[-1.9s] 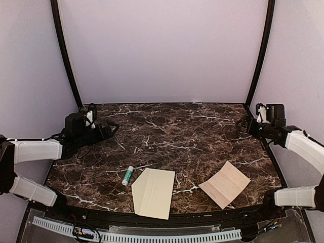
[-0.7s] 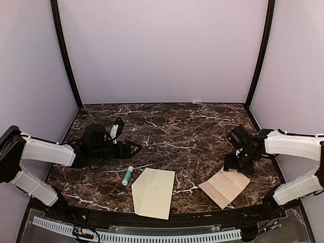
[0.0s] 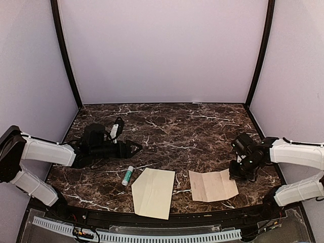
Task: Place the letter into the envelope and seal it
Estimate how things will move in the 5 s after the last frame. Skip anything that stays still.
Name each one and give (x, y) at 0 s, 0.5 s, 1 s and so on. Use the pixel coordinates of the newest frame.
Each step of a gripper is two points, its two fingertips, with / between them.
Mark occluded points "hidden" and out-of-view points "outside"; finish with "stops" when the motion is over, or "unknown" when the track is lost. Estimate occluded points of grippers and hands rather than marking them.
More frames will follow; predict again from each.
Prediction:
creased paper letter: (213, 186) (205, 180) (198, 173) (196, 169) (195, 173) (194, 171) (193, 146) (184, 122) (171, 110) (163, 113) (162, 114)
robot's left gripper: (132, 147)/(142, 147) (132, 148)/(142, 148) (135, 148)/(144, 148) (143, 147)/(151, 146) (144, 147)/(152, 147) (144, 148)/(152, 148) (147, 138)/(154, 139) (137, 121)/(140, 122) (142, 123)/(141, 124) (148, 122)/(145, 123) (147, 122)/(145, 124)
robot's right gripper: (231, 178)/(233, 178) (220, 173)/(220, 173) (212, 155)/(212, 155) (208, 159)/(212, 159) (208, 169)/(215, 169) (209, 171)/(209, 171) (203, 141)/(203, 141) (199, 113)/(199, 113) (189, 108)/(189, 108) (178, 114)/(178, 114) (178, 113)/(178, 113)

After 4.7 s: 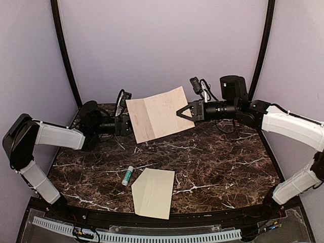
creased paper letter: (160, 115) (164, 113) (164, 114) (165, 114) (163, 115) (164, 114) (170, 117) (171, 120) (174, 124) stops
robot's left gripper: (149, 123)/(146, 125) (148, 123)/(146, 125) (153, 121)/(152, 123) (156, 122)/(156, 122) (158, 121)/(158, 121) (158, 119)/(158, 119) (168, 122)/(168, 122) (172, 123)/(172, 123) (174, 127)/(174, 127) (174, 128)/(174, 128) (168, 117)/(169, 122)
robot's right gripper: (177, 114)/(177, 114) (177, 113)/(177, 113) (172, 117)/(172, 117) (171, 116)/(171, 116) (170, 117)/(173, 117) (199, 109)/(205, 109) (181, 124)/(185, 123) (179, 123)/(182, 121) (177, 126)/(178, 124) (177, 130)/(177, 130) (179, 130)/(179, 130)

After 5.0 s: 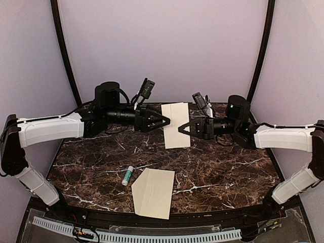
creased paper letter: (176, 126) (177, 124) (175, 127) (172, 127) (165, 127) (129, 130) (108, 132) (106, 133) (109, 132) (114, 130) (119, 129)
cream envelope: (153, 193) (153, 193) (153, 193) (153, 193) (153, 193) (153, 193) (153, 193) (161, 191) (169, 182) (173, 174) (173, 172)
robot's left gripper: (168, 117)/(169, 122) (166, 118)/(167, 124) (171, 122)/(171, 124) (173, 121)/(173, 123) (172, 121)/(172, 121) (130, 118)/(130, 118) (106, 127)/(106, 127) (104, 126)/(104, 126) (108, 128)/(108, 128) (113, 125)/(113, 125) (117, 124)/(117, 124)
robot's right gripper: (179, 130)/(179, 130) (180, 129)/(180, 129) (178, 131)/(178, 131) (175, 132)/(175, 132) (173, 131)/(173, 130) (158, 140)/(167, 136) (124, 186)/(138, 178) (133, 205)/(145, 196) (164, 203)/(175, 193) (191, 184)/(202, 178) (200, 169)/(211, 167)

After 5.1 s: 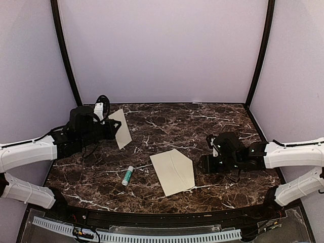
creased paper letter: (120, 129) (127, 132) (129, 134) (129, 135) (134, 134) (158, 121) (185, 117) (190, 117) (188, 114) (190, 115) (192, 117)
cream envelope: (174, 172) (172, 170) (171, 171) (169, 172) (170, 173) (181, 141) (192, 131) (195, 130) (195, 131) (195, 129) (196, 128)
robot's left gripper: (120, 123)/(120, 123) (127, 127)/(128, 127) (130, 128)/(130, 128) (130, 129)/(130, 129) (135, 128)/(136, 128) (160, 115)/(160, 115) (187, 110)/(187, 110) (188, 110)/(188, 110) (188, 107)/(188, 107) (191, 110)/(191, 110) (194, 111)/(195, 111)
robot's right gripper: (196, 165)/(208, 165) (187, 157)/(198, 159) (178, 160)/(184, 160) (178, 163)/(181, 163) (181, 166)/(181, 166) (189, 134)/(189, 134) (200, 126)/(200, 126) (202, 127)/(202, 127) (202, 129)/(202, 129) (200, 128)/(200, 128) (198, 126)/(198, 126)

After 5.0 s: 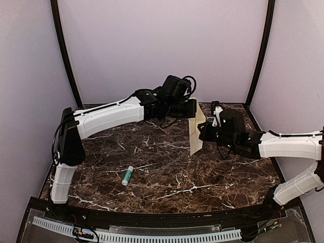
creased paper letter: (192, 116) (192, 122) (195, 125) (198, 125) (198, 125) (196, 127) hidden hidden hidden hidden hidden
cream envelope: (196, 128) (194, 127) (197, 126) (199, 127) (199, 127) (197, 127) (182, 141) (176, 157) (178, 166) stops
robot's left gripper: (194, 110)/(194, 110) (195, 117)/(195, 117) (195, 119)/(195, 119) (194, 119)/(199, 118) (194, 122)/(202, 122) (185, 124)/(194, 125) (147, 122)/(160, 125) (135, 127)/(149, 130) (133, 131)/(147, 134) (124, 148)/(138, 151) (124, 160)/(136, 164)
robot's right gripper: (198, 126)/(198, 126) (199, 126)/(199, 126) (197, 127)/(197, 127) (199, 128)/(199, 128) (203, 127)/(203, 127) (204, 126)/(204, 126) (190, 132)/(190, 132) (184, 148)/(184, 148) (189, 159)/(193, 159) (194, 150)/(206, 151) (200, 142)/(213, 142)

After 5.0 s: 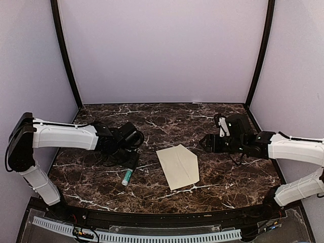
green and white glue stick: (128, 176) (128, 176) (128, 175) (134, 169) (162, 134) (182, 117) (186, 115) (185, 118) (185, 126) (184, 132) (183, 135)
robot's left gripper: (124, 160)/(136, 164) (125, 166)/(134, 169) (127, 171)/(133, 173) (131, 169)/(135, 170) (161, 130)/(165, 130) (184, 111)/(186, 111) (188, 109)/(189, 109) (186, 112)/(188, 112) (172, 119)/(181, 123) (168, 121)/(177, 125) (178, 127)/(183, 128)
robot's right gripper: (200, 142)/(213, 142) (202, 144)/(215, 143) (203, 144)/(216, 144) (206, 142)/(218, 141) (202, 137)/(208, 134) (189, 132)/(190, 129) (180, 122)/(182, 122) (180, 123)/(181, 123) (182, 133)/(183, 131) (182, 140)/(183, 138) (181, 143)/(182, 140)

